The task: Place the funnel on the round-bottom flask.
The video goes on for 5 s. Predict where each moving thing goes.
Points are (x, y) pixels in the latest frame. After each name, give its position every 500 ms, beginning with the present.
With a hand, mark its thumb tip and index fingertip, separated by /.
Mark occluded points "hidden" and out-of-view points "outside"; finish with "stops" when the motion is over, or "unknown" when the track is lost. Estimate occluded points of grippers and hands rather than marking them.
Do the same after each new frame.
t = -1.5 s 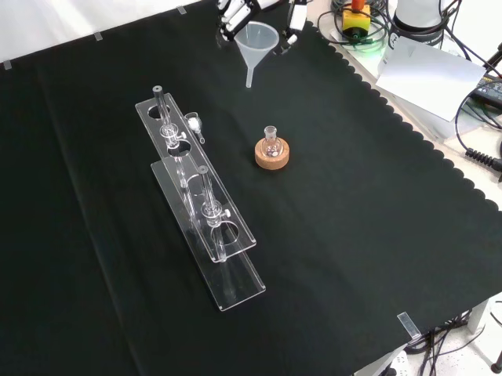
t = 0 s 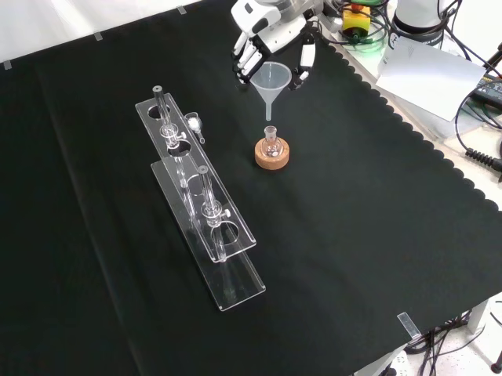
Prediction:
translucent plastic funnel: (270, 85) (270, 88) (268, 90) (267, 92) (266, 95) (266, 97) (266, 99) (267, 102) (267, 104) stops
white five-fingered robot hand: (292, 87)/(249, 80) (291, 90)/(250, 83) (290, 93)/(248, 86) (288, 94)/(247, 88) (288, 97)/(246, 92) (286, 100)/(245, 95) (286, 102)/(245, 97) (287, 105)/(246, 100) (288, 107)/(246, 103) (287, 108)/(246, 103) (288, 110)/(247, 107)

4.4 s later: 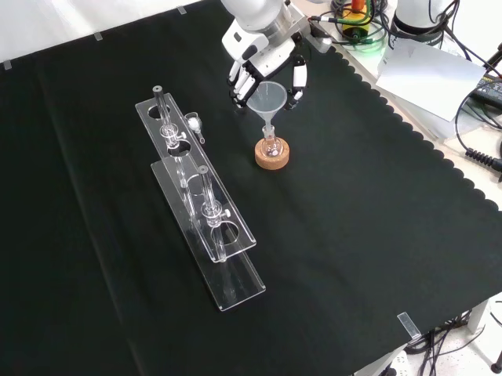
translucent plastic funnel: (267, 104) (267, 107) (269, 110) (270, 111) (271, 112) (270, 112) (268, 112) (268, 114) (268, 116) stops
white five-fingered robot hand: (287, 107)/(246, 103) (288, 110)/(247, 107) (289, 112)/(248, 109) (290, 113)/(249, 111) (292, 114)/(251, 112) (290, 114)/(249, 112) (289, 114)/(248, 112) (288, 115)/(247, 114) (288, 116)/(246, 116) (292, 116)/(246, 116) (301, 115)/(244, 113)

